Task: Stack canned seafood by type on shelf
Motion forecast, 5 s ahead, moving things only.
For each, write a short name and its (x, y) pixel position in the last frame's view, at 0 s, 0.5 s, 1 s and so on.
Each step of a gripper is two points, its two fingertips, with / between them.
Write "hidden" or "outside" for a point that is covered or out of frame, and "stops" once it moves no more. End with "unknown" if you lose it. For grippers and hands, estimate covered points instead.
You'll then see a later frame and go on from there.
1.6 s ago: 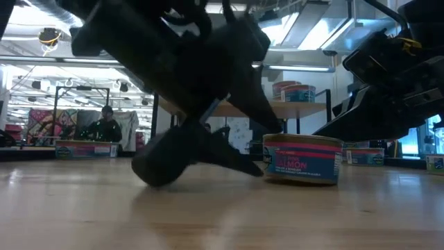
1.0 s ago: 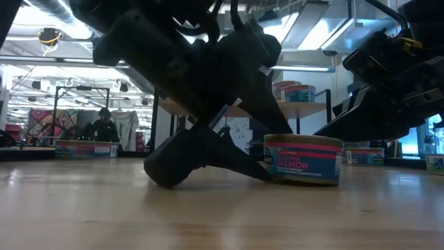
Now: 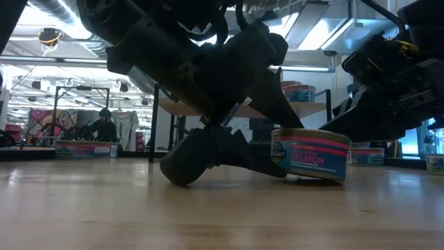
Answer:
pink and blue salmon can: (310, 155) (310, 153) (309, 151) (308, 149) (307, 149) (305, 149) (304, 149) (300, 145) (290, 135) (295, 134) (290, 124)
robot's left gripper: (303, 131)/(285, 170) (301, 136)/(287, 168) (299, 135)/(288, 162) (297, 134)/(284, 164) (297, 135)/(284, 165) (295, 134)/(283, 164) (295, 134)/(282, 165) (298, 127)/(286, 158) (299, 124)/(285, 162) (297, 124)/(282, 162) (291, 125)/(282, 152)
robot's right gripper: (319, 156)/(319, 156) (319, 155)/(318, 155) (317, 152)/(317, 152) (306, 125)/(306, 126) (318, 133)/(317, 133) (319, 165)/(319, 165) (311, 173)/(311, 173) (314, 175)/(313, 175) (314, 169)/(313, 169) (311, 168)/(311, 168) (321, 175)/(321, 175)

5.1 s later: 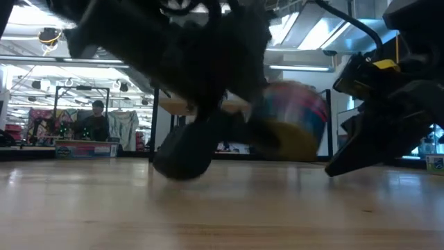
pink and blue salmon can: (289, 122) (291, 97) (294, 72) (295, 54) (295, 61) (294, 68) (295, 70) (296, 69) (298, 69) stops
robot's left gripper: (285, 113)/(278, 140) (265, 29)/(271, 41) (278, 27)/(282, 37) (290, 54)/(295, 64) (292, 63)/(296, 73) (290, 69)/(294, 79) (292, 69)/(298, 81) (290, 72)/(300, 81) (293, 67)/(299, 80) stops
robot's right gripper: (329, 173)/(328, 173) (329, 161)/(329, 161) (319, 151)/(319, 151) (317, 148)/(317, 148) (317, 149)/(317, 149) (319, 152)/(319, 152) (319, 152)/(319, 152) (319, 152)/(319, 152) (322, 155)/(321, 155) (322, 139)/(322, 139) (335, 69)/(335, 69)

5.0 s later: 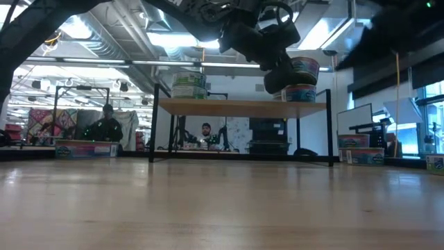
robot's left gripper: (295, 66)/(300, 81) (295, 66)/(300, 81) (296, 66)/(301, 81) (296, 62)/(300, 78) (284, 26)/(289, 39) (204, 13)/(205, 12) (133, 45)/(133, 45) (108, 83)/(111, 92) (92, 105)/(96, 114) (89, 121)/(90, 123) (89, 126)/(89, 127)
robot's right gripper: (335, 69)/(335, 69) (314, 54)/(314, 54) (302, 62)/(303, 62) (302, 68)/(303, 67) (300, 56)/(300, 56) (305, 41)/(305, 42) (291, 91)/(291, 91) (275, 126)/(275, 126) (272, 132)/(272, 132) stops

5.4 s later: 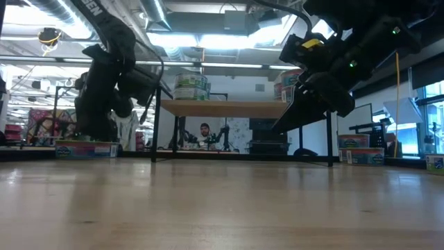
pink and blue salmon can: (74, 149) (75, 150) (76, 150) (78, 150) (86, 150) (94, 151) (118, 153) (145, 155) (147, 155) (149, 155) (168, 156)
robot's left gripper: (82, 130)/(82, 130) (80, 137)/(80, 137) (81, 140)/(81, 141) (85, 142)/(85, 142) (89, 142)/(89, 143) (95, 142)/(94, 142) (115, 142)/(115, 142) (166, 135)/(165, 136) (162, 120)/(162, 120) (141, 140)/(141, 140) (157, 143)/(157, 143)
robot's right gripper: (272, 132)/(272, 132) (272, 132)/(272, 131) (272, 131)/(272, 131) (272, 131)/(272, 131) (272, 131)/(272, 131) (272, 131)/(272, 131) (276, 135)/(276, 135) (289, 140)/(288, 140) (291, 141)/(290, 141) (289, 140)/(289, 140) (286, 138)/(286, 138)

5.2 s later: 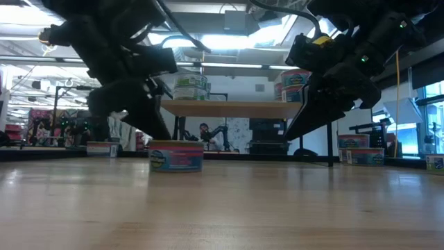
pink and blue salmon can: (176, 156) (211, 158) (233, 159) (245, 160) (245, 160) (245, 160) (245, 160) (246, 159) (250, 154) stops
robot's left gripper: (165, 149)/(165, 149) (202, 144)/(202, 144) (232, 143)/(232, 143) (217, 107)/(217, 107) (213, 110)/(210, 110) (213, 110)/(210, 110) (216, 105)/(215, 104) (216, 106)/(214, 105) (216, 106)/(213, 106) (218, 120)/(203, 137) (224, 113)/(208, 134)
robot's right gripper: (286, 138)/(286, 138) (286, 138)/(286, 138) (266, 117)/(266, 117) (255, 104)/(255, 104) (245, 129)/(245, 129) (264, 125)/(264, 125) (263, 130)/(263, 130) (270, 145)/(270, 145) (278, 150)/(277, 150) stops

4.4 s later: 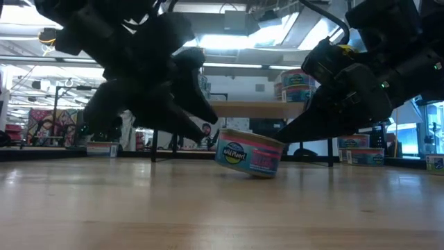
pink and blue salmon can: (250, 153) (250, 153) (250, 153) (250, 153) (250, 153) (250, 153) (250, 153) (250, 153) (251, 148) (253, 137) (261, 104)
robot's left gripper: (215, 122)/(202, 137) (223, 115)/(207, 135) (227, 111)/(212, 129) (229, 107)/(215, 126) (230, 101)/(202, 136) (221, 108)/(186, 143) (231, 128)/(196, 173) (242, 130)/(215, 176) (252, 134)/(230, 175) (247, 138)/(238, 160) (257, 98)/(261, 113)
robot's right gripper: (278, 150)/(277, 150) (277, 149)/(277, 149) (277, 149)/(277, 149) (277, 149)/(277, 149) (277, 149)/(277, 149) (277, 149)/(277, 149) (277, 148)/(276, 148) (276, 148)/(276, 148) (276, 147)/(276, 147) (282, 128)/(282, 128) (331, 117)/(331, 117)

